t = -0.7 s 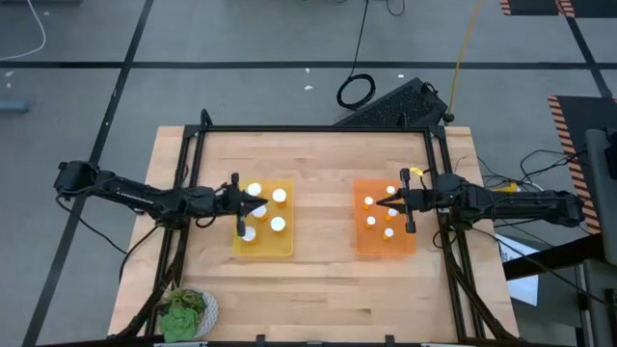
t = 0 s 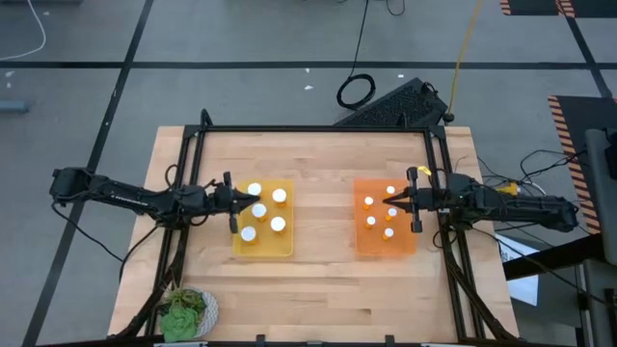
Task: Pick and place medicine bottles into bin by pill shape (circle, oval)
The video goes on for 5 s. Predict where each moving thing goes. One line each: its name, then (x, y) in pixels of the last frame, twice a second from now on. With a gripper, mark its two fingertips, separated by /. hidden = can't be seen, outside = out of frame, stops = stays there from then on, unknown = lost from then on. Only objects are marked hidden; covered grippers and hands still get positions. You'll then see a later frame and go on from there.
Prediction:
robot's left gripper: (260, 199)/(261, 199) (260, 199)/(260, 199) (260, 199)/(260, 199) (260, 199)/(260, 199) (260, 199)/(260, 199) (260, 200)/(260, 200) (256, 203)/(256, 203) (249, 208)/(249, 208) (245, 210)/(245, 210) (240, 208)/(240, 208) (240, 214)/(240, 215)

